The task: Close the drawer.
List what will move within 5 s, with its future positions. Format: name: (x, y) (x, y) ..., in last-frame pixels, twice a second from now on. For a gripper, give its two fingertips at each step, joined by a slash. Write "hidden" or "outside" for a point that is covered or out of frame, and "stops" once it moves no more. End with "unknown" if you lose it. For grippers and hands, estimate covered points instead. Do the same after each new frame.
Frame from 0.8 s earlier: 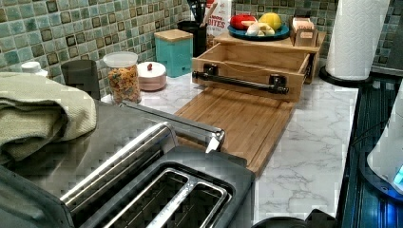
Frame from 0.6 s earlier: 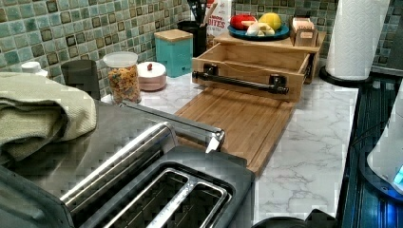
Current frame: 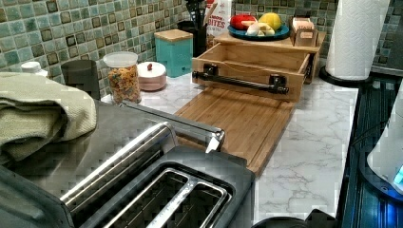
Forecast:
wooden drawer with black handle: (251, 71) (251, 71) (251, 71) (251, 71) (251, 71) (251, 71) (251, 71) (252, 70) (254, 69) (261, 62) (264, 58)
black robot gripper: (197, 26)/(201, 25) (207, 44)/(211, 44) (215, 66)/(220, 65) (220, 80)/(225, 79) (220, 81)/(225, 81) (225, 87)/(230, 87) (229, 92)/(234, 92) (231, 93)/(236, 93) (233, 94)/(237, 94) (244, 78)/(248, 78) (250, 71)/(254, 71)

